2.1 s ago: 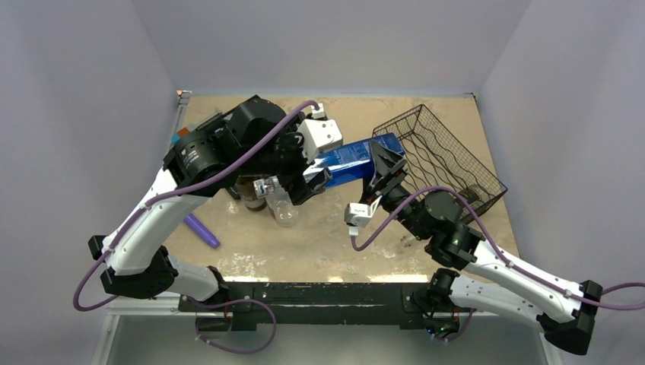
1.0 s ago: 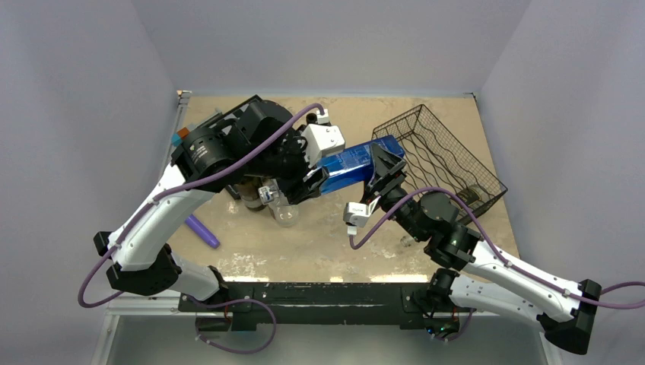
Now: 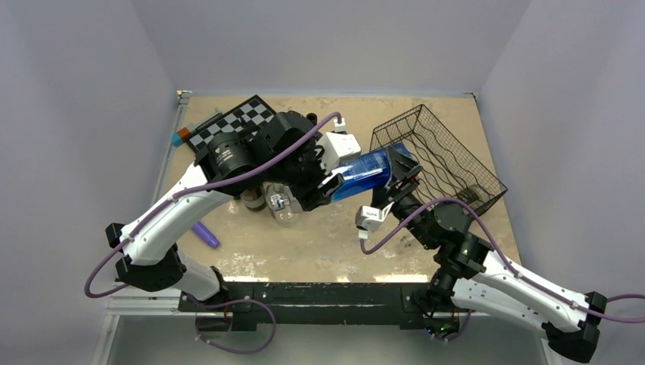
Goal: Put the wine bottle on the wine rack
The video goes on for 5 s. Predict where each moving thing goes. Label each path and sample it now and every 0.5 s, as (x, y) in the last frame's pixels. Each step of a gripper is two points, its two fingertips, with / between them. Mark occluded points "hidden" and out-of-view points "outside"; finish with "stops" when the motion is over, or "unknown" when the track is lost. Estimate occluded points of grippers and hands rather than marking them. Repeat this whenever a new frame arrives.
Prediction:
blue square glass bottle: (350, 177) (350, 178) (351, 180) (353, 188) (356, 205) (364, 211) (376, 215) (390, 215) (404, 208) (423, 199) (432, 195)
robot's left gripper: (318, 176)/(329, 199) (323, 176)/(333, 199) (319, 171)/(331, 193) (324, 184)/(335, 205) (330, 205)/(340, 224) (338, 210)/(350, 227) (351, 219)/(362, 235) (363, 217)/(375, 233) (378, 212)/(390, 228) (399, 202)/(411, 217) (410, 199)/(422, 214)
robot's right gripper: (373, 169)/(385, 148) (374, 174)/(386, 150) (383, 193)/(398, 164) (390, 149)/(426, 128) (424, 169)/(458, 177) (444, 199)/(468, 212) (444, 207)/(468, 222) (446, 211)/(471, 227) (444, 216)/(470, 231) (444, 221)/(471, 235) (454, 221)/(481, 237)

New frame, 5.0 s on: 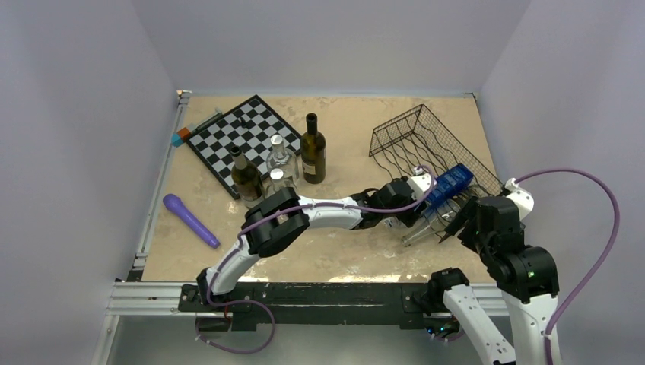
wine bottle with brown and gold label: (248, 181) (248, 181) (248, 181) (248, 181) (248, 181) (248, 181) (248, 181) (248, 181) (239, 177) (228, 170) (240, 169)
robot's left gripper: (410, 199)/(422, 214) (412, 199)/(424, 213) (414, 196)/(428, 212) (415, 191)/(432, 213) (402, 160)/(424, 185) (325, 140)/(353, 162) (214, 131)/(251, 135) (227, 160)/(246, 161) (229, 162)/(240, 163) (207, 151)/(219, 153) (212, 149)/(223, 155)
robot's right gripper: (454, 221)/(481, 237) (455, 221)/(482, 237) (456, 221)/(483, 237) (458, 220)/(485, 236) (460, 204)/(491, 219) (424, 175)/(452, 181) (399, 161)/(422, 166) (399, 162)/(422, 168) (400, 163)/(424, 169) (394, 161)/(420, 164) (374, 170)/(398, 160)

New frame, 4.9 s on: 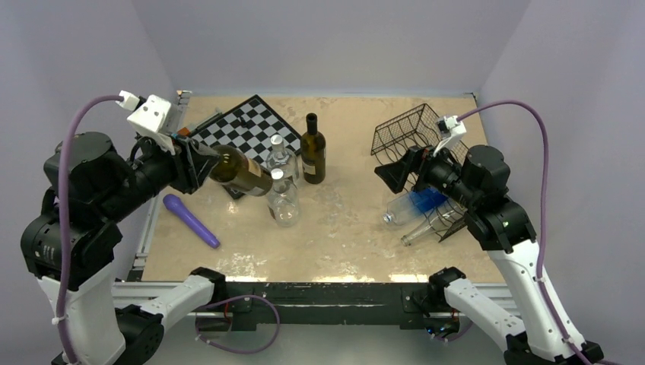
wine bottle with brown and gold label: (234, 168) (292, 176) (299, 176) (306, 176) (307, 172) (309, 165) (325, 145) (328, 156) (326, 166) (322, 172) (320, 174)
robot's left gripper: (208, 148)/(220, 153) (263, 145)/(269, 152) (292, 146)/(297, 153) (292, 145)/(296, 154) (289, 144)/(294, 153) (287, 142)/(291, 152) (261, 133)/(280, 169) (232, 132)/(254, 173) (272, 141)/(288, 173) (284, 172)/(297, 197) (288, 181)/(300, 203)
robot's right gripper: (377, 168)/(401, 160) (353, 191)/(369, 167) (324, 204)/(339, 171) (315, 210)/(329, 178) (313, 208)/(327, 176) (311, 203)/(324, 175) (338, 157)/(359, 129) (350, 146)/(365, 122) (351, 146)/(361, 125) (349, 151)/(356, 132) (348, 153)/(353, 134)

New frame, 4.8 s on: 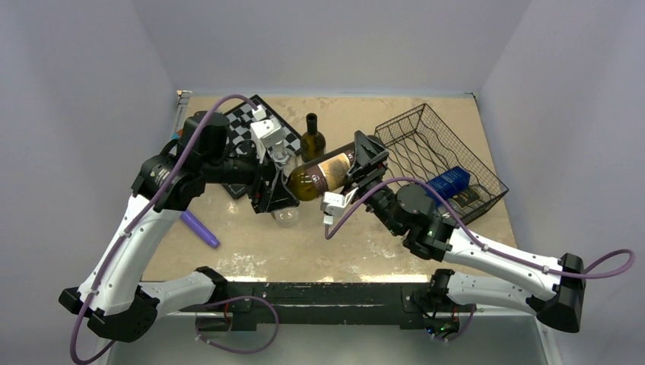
wine bottle with brown and gold label: (321, 174) (319, 172) (321, 176) (323, 178) (326, 178) (327, 180) (328, 178) (329, 164) (332, 156) (351, 189) (366, 191)
robot's left gripper: (287, 179)/(299, 202) (288, 183)/(298, 200) (290, 190)/(295, 198) (295, 192)/(299, 200) (296, 191)/(301, 201) (298, 195)/(302, 203) (296, 194)/(300, 203) (292, 183)/(297, 192) (292, 176)/(298, 184) (316, 206)/(322, 213) (332, 207)/(339, 213)
robot's right gripper: (348, 152)/(354, 133) (347, 155)/(351, 135) (354, 162)/(357, 138) (359, 169)/(362, 144) (361, 171)/(363, 146) (362, 174)/(365, 148) (361, 175)/(364, 150) (349, 173)/(358, 143) (360, 171)/(380, 139) (396, 152)/(416, 142) (417, 178)/(437, 174)

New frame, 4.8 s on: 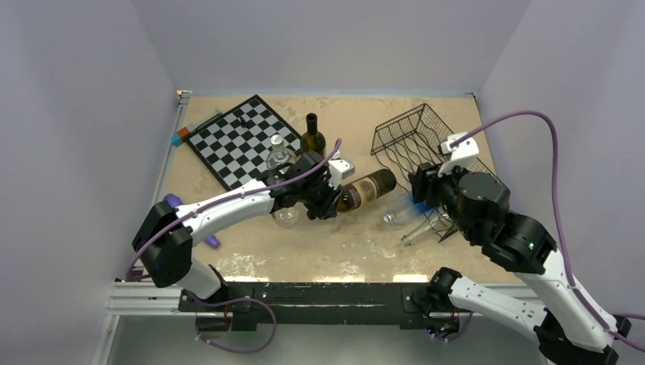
wine bottle with brown and gold label: (360, 193) (380, 186) (400, 180) (415, 172) (420, 169) (419, 168) (417, 168) stops
robot's left gripper: (329, 208)/(335, 214) (345, 201)/(351, 207) (369, 198)/(375, 204) (389, 190)/(396, 195) (393, 188)/(400, 194) (391, 183)/(405, 194) (387, 179)/(406, 194) (387, 160)/(409, 177) (330, 121)/(361, 138) (287, 123)/(314, 130) (301, 126)/(320, 134)
robot's right gripper: (410, 172)/(430, 167) (430, 187)/(450, 183) (430, 196)/(451, 192) (426, 200)/(447, 195) (425, 202)/(447, 197) (424, 202)/(448, 198) (428, 197)/(455, 193) (425, 194)/(454, 189) (400, 185)/(429, 174) (374, 180)/(401, 169) (377, 181)/(403, 171)

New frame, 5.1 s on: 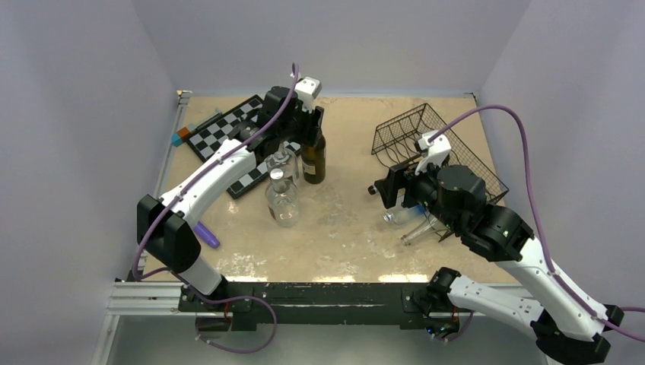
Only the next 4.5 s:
wine bottle with white label: (313, 152) (313, 153) (316, 160) (319, 167) (321, 173) (319, 171) (322, 165) (323, 163) (321, 168) (319, 171)
robot's left gripper: (303, 126)/(320, 133) (309, 126)/(318, 130) (313, 129)/(321, 134) (316, 129)/(322, 138) (316, 135)/(322, 144) (313, 134)/(318, 143) (305, 136)/(310, 147) (264, 115)/(286, 161) (208, 108)/(238, 155) (276, 147)/(297, 175)
robot's right gripper: (377, 181)/(404, 171) (375, 181)/(402, 172) (363, 190)/(391, 172) (332, 194)/(353, 165) (315, 205)/(330, 172) (309, 203)/(322, 176) (314, 190)/(330, 163) (331, 155)/(350, 128) (338, 150)/(349, 129) (340, 155)/(344, 137)

